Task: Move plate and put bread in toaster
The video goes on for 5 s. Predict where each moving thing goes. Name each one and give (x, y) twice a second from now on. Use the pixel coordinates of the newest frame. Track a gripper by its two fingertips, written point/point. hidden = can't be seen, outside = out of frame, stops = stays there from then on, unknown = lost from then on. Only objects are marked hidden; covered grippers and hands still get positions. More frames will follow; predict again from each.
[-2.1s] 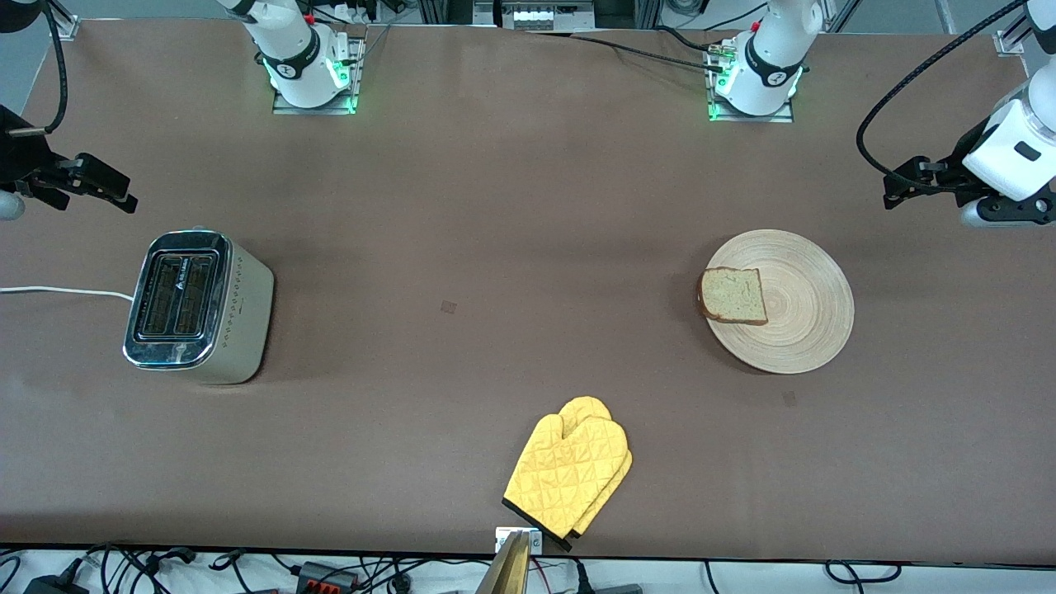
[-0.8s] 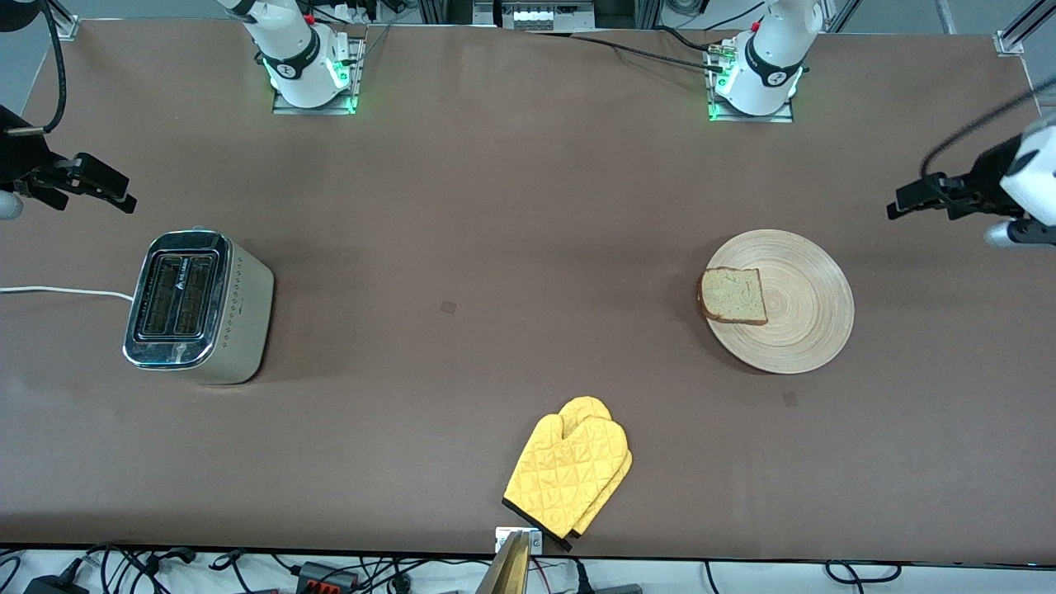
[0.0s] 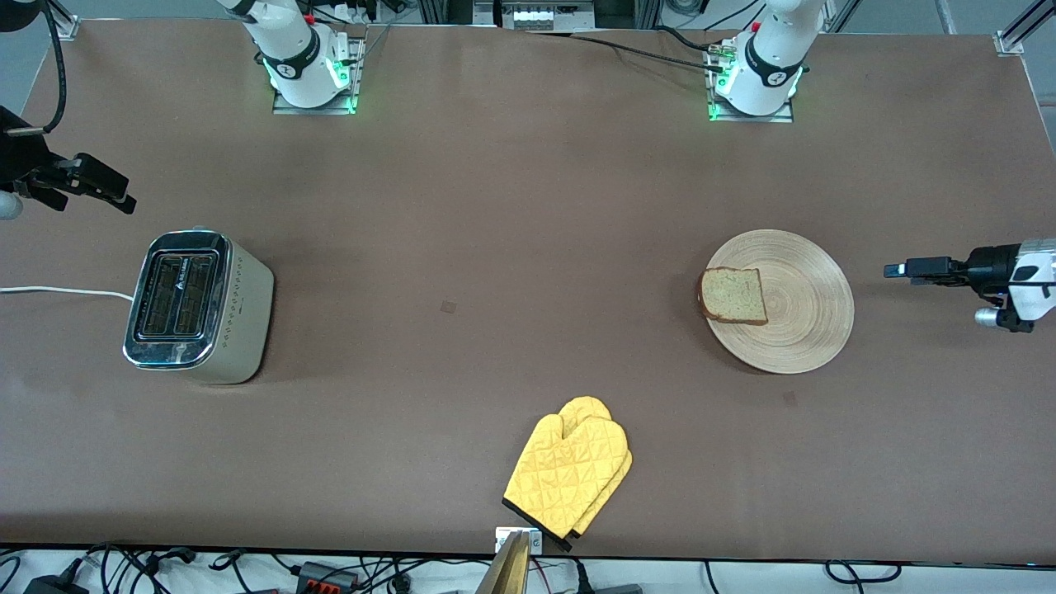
round wooden plate: (777, 300) (777, 300) (777, 300) (777, 300) (777, 300) (772, 300) (759, 300) (713, 302) (606, 300) (544, 290) (501, 282)
slice of bread: (733, 295) (733, 295) (733, 295) (733, 295) (732, 295) (727, 297) (711, 302) (663, 299) (558, 295) (497, 284) (456, 276)
robot's left gripper: (886, 272)/(911, 279) (856, 283)/(872, 289) (843, 288)/(856, 291) (832, 289)/(842, 290) (825, 289)/(833, 290) (823, 286)/(826, 287) (816, 282)/(816, 283) (771, 288)/(771, 289) (665, 291)/(666, 292) (583, 282)/(585, 283) (557, 276)/(559, 278)

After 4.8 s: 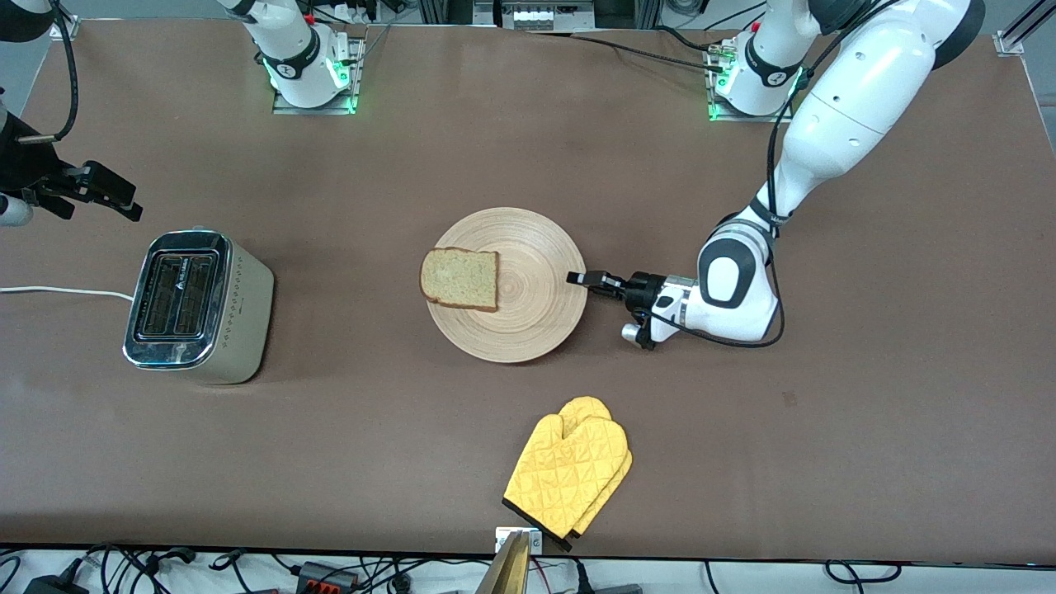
robot's left gripper: (567, 277)/(569, 278) (548, 273)/(549, 274) (544, 272)/(547, 274) (550, 284)/(558, 289) (642, 295)/(647, 302) (742, 290)/(750, 299) (834, 264)/(854, 275) (879, 241)/(910, 254) (883, 213)/(939, 237) (875, 213)/(941, 237) (898, 220)/(968, 229)
robot's right gripper: (81, 210)/(143, 211) (104, 220)/(163, 221) (175, 251)/(232, 246) (250, 260)/(304, 257) (294, 269)/(345, 266) (358, 289)/(404, 286) (385, 276)/(427, 278) (395, 269)/(433, 273) (401, 267)/(434, 270) (409, 266)/(430, 268) (420, 266)/(422, 266)

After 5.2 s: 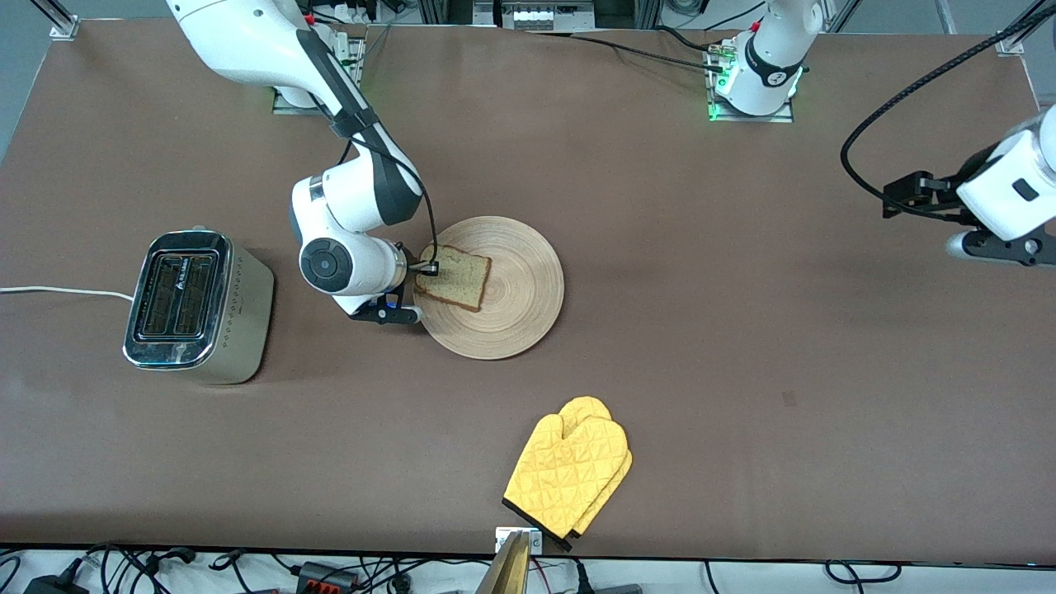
slice of bread: (452, 277) (392, 274) (273, 274) (191, 265) (155, 268) (168, 280) hidden hidden hidden hidden hidden
robot's left gripper: (887, 211)/(957, 218) (858, 206)/(924, 200) (867, 202)/(933, 198) stops
robot's right gripper: (420, 265)/(423, 266) (355, 262)/(358, 262) (241, 258)/(244, 258) (123, 244)/(127, 244) (113, 254)/(117, 253) (119, 264)/(123, 264) (130, 266)/(134, 266) (133, 255)/(137, 255) (139, 258)/(143, 258) (141, 263)/(145, 263) (142, 272)/(146, 272)

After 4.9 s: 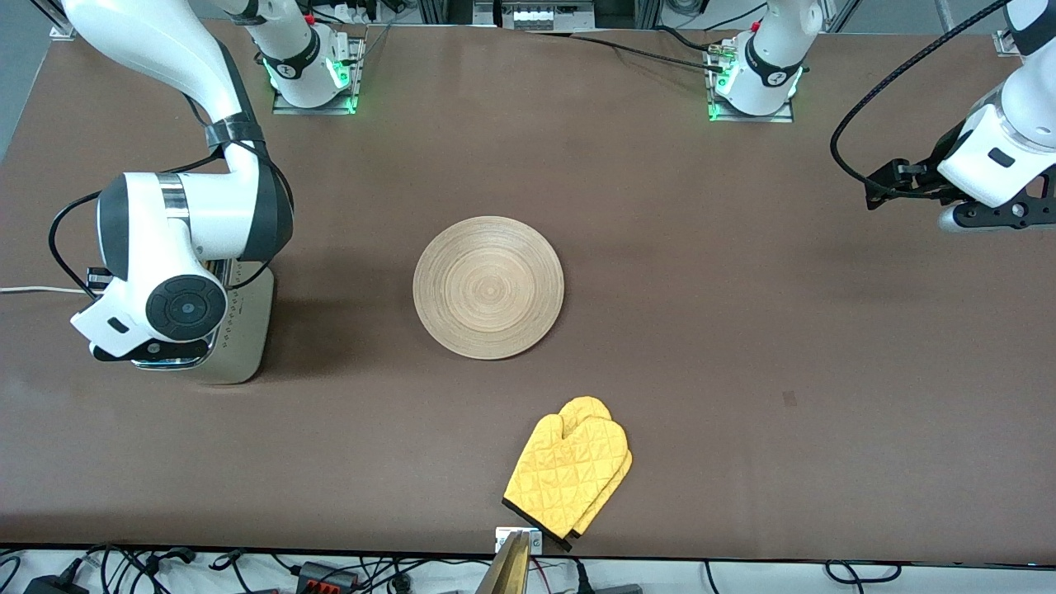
robot's right gripper: (142, 270)/(146, 271) (140, 278)/(144, 278) (139, 278)/(143, 279) (152, 273)/(156, 274) (155, 271)/(159, 271) (151, 271)/(171, 273) (126, 279)/(194, 287) (137, 277)/(206, 286) (147, 287)/(216, 295) (75, 286)/(140, 297) (34, 267)/(103, 273)

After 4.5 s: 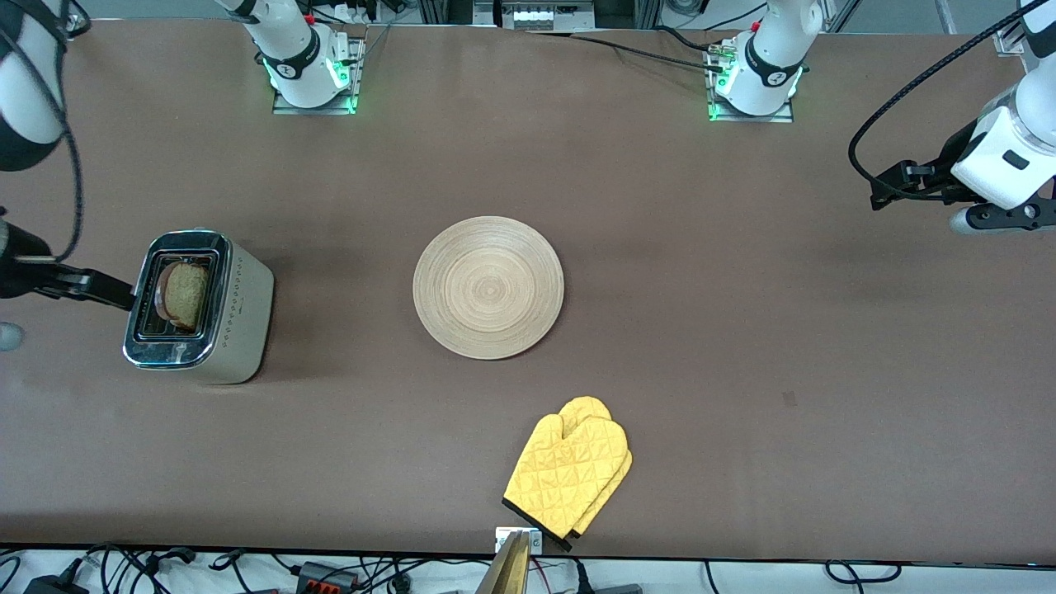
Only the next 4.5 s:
robot's right gripper: (71, 286)/(136, 297) (34, 266)/(103, 272) (60, 232)/(125, 236) (72, 204)/(136, 207) stops

